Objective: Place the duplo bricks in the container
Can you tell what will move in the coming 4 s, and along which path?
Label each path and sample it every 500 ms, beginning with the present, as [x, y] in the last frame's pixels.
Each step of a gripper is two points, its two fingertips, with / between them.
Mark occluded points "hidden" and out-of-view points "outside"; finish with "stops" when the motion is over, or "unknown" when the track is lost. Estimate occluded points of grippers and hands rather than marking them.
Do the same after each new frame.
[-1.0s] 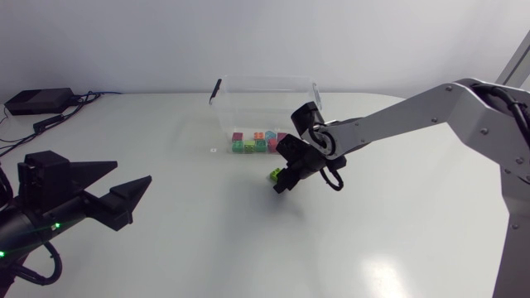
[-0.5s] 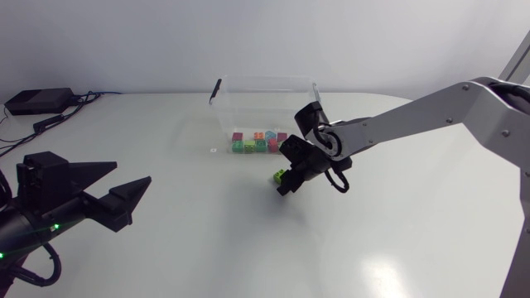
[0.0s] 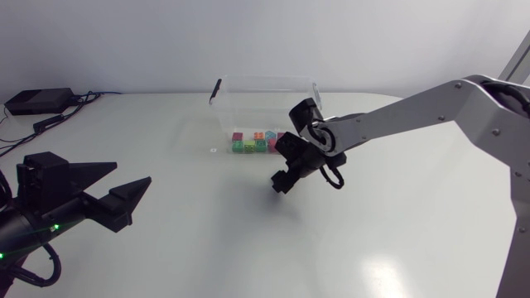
lime green duplo brick: hidden [279, 179] [286, 116] hidden hidden hidden [268, 132] stops
robot's left gripper: [120, 170]/[155, 186] [115, 171]/[151, 189] [112, 172]/[149, 189] [106, 174]/[144, 190] [99, 172]/[138, 188] [72, 165]/[118, 181] [51, 165]/[104, 180] [49, 172]/[102, 185] [62, 180]/[111, 186]
robot's right gripper: [276, 187]/[291, 174] [280, 185]/[287, 179] [287, 123]/[296, 117] [284, 90]/[294, 85] [286, 94]/[313, 81] [356, 103]/[397, 88] [428, 134]/[482, 123] [443, 158]/[502, 148] [426, 176]/[479, 173]

